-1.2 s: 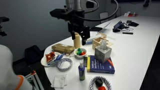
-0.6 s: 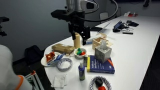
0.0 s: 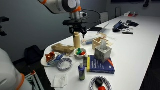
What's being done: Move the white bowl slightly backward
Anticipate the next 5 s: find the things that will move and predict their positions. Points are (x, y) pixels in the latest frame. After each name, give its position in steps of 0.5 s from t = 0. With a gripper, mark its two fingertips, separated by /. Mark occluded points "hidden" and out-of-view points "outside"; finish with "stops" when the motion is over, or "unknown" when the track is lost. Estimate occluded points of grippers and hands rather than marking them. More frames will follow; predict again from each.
white bowl with colored blocks: (80, 53) (80, 53) (80, 53) (80, 53) (80, 53) (81, 53) (82, 52) (84, 51) stops
gripper: (84, 38)/(75, 38) (83, 41)/(76, 41) (83, 44)/(75, 44) (82, 48)/(75, 48) (81, 49)/(74, 49) (81, 49)/(74, 49) (80, 50)/(76, 50) (79, 50)/(78, 50) (81, 50)/(77, 50) (81, 51)/(77, 50) (80, 51)/(78, 51)

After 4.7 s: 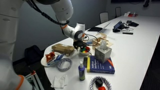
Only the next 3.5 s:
white bowl with colored blocks: (84, 51) (85, 51) (84, 52) (82, 53) (80, 54) (79, 55) stops
gripper: (80, 51)/(77, 51) (80, 51)/(78, 51) (79, 51)/(77, 51) (77, 53)/(76, 52) (75, 54)/(73, 54) (74, 55)/(71, 54) (75, 55)/(68, 54) (78, 51)/(71, 49)

